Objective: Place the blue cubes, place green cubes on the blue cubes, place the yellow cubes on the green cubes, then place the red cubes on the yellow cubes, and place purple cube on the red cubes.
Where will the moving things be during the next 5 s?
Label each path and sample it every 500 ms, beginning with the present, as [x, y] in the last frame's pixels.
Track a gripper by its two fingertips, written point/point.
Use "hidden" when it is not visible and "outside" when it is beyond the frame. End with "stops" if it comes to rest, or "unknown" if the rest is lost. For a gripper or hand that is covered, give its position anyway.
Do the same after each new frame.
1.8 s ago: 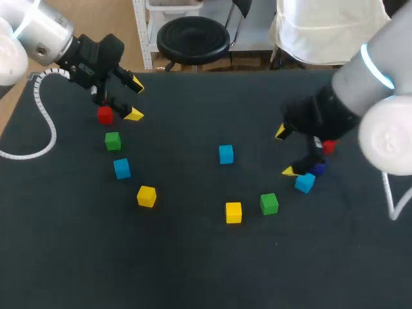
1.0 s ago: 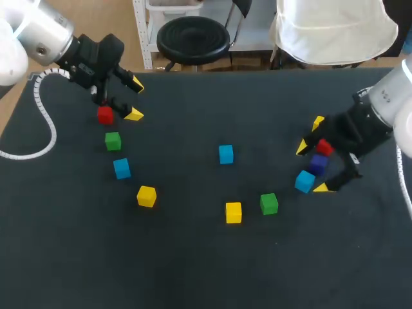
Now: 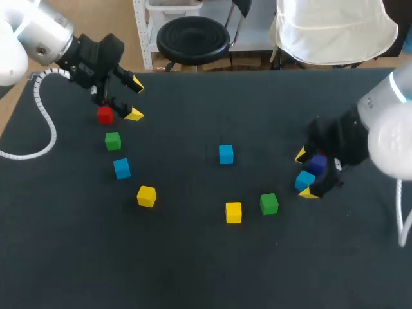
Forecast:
blue cube: [305, 182] [305, 182] [305, 182] [305, 182] [305, 182] [305, 182] [305, 182] [305, 182] [305, 181] [304, 178] [300, 173]
robot's right gripper: [304, 193]/[300, 161] [309, 192]/[318, 160] [303, 196]/[317, 164] [312, 195]/[326, 161] [309, 201]/[323, 167] [300, 202]/[314, 169] [301, 197]/[313, 171] [302, 193]/[311, 175] [303, 188]/[310, 173] [303, 184]/[308, 172] [300, 179]/[304, 167]

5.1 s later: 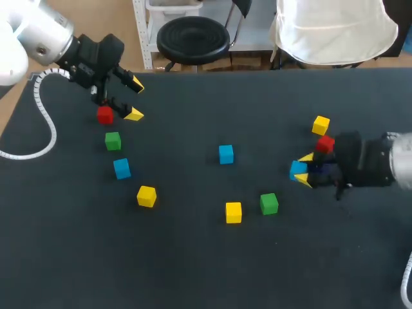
blue cube: [299, 171] [274, 149] [261, 144] [261, 143] [264, 141] [259, 150] [258, 148] [260, 145] [263, 142] [265, 137] [268, 132]
robot's right gripper: [298, 177]/[302, 165] [275, 154]/[278, 142] [261, 148]/[265, 136] [261, 148]/[265, 136] [263, 146]/[267, 134] [259, 155]/[262, 144] [258, 153]/[261, 141] [258, 153]/[262, 142] [261, 144]/[266, 134] [256, 151]/[260, 140] [257, 149]/[261, 137]

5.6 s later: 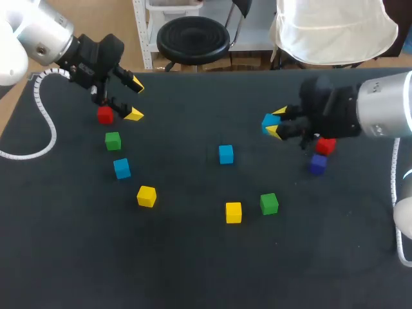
blue cube: [271, 125] [275, 117] [271, 126] [278, 144] [292, 166] [304, 171] [302, 174] [298, 177] [295, 180] stops
robot's right gripper: [270, 129]/[275, 118] [280, 121]/[285, 111] [267, 127]/[272, 117] [278, 153]/[283, 144] [291, 174]/[296, 164] [304, 175]/[309, 166] [303, 178]/[308, 169] [296, 181]/[302, 173] [294, 183]/[300, 174] [286, 185]/[302, 161] [286, 183]/[302, 159]

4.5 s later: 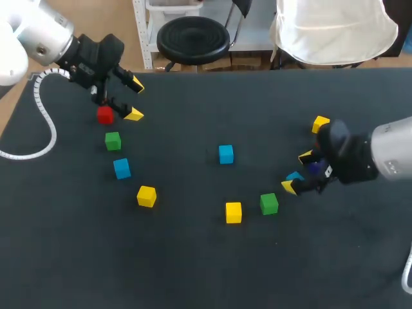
robot's right gripper: [286, 185]/[302, 161] [286, 183]/[302, 159] [286, 183]/[301, 159] [286, 183]/[301, 158] [287, 182]/[300, 159] [288, 182]/[299, 159] [290, 182]/[297, 160] [295, 180]/[293, 163] [296, 178]/[290, 164] [296, 178]/[290, 163] [297, 174]/[289, 157]

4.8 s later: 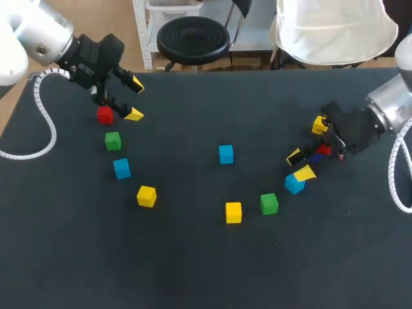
blue cube: [295, 183] [295, 183] [295, 183] [295, 183] [295, 183] [295, 183] [295, 183] [295, 183] [295, 183] [293, 175] [282, 160]
robot's right gripper: [296, 178]/[290, 163] [302, 159]/[290, 135] [318, 169]/[297, 140] [320, 172]/[298, 142] [315, 187]/[288, 159] [316, 194]/[292, 166] [309, 192]/[287, 165] [304, 190]/[289, 171] [301, 189]/[290, 174] [296, 180]/[290, 170] [284, 162]/[282, 152]

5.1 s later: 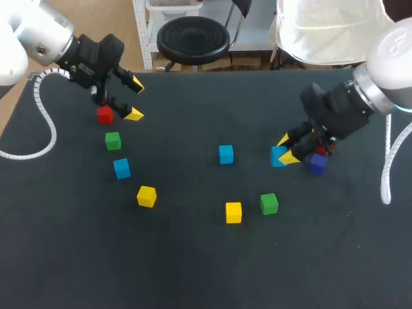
blue cube: [279, 156] [275, 156] [270, 155] [258, 149] [255, 152] [256, 156] [254, 157] [250, 156] [247, 155] stops
robot's right gripper: [282, 160]/[280, 150] [272, 159]/[270, 149] [272, 158]/[270, 148] [258, 151]/[255, 141] [257, 158]/[257, 147] [258, 159]/[257, 148] [256, 161]/[256, 151] [252, 161]/[252, 151] [248, 159]/[248, 150] [247, 158]/[247, 149] [247, 156]/[246, 147]

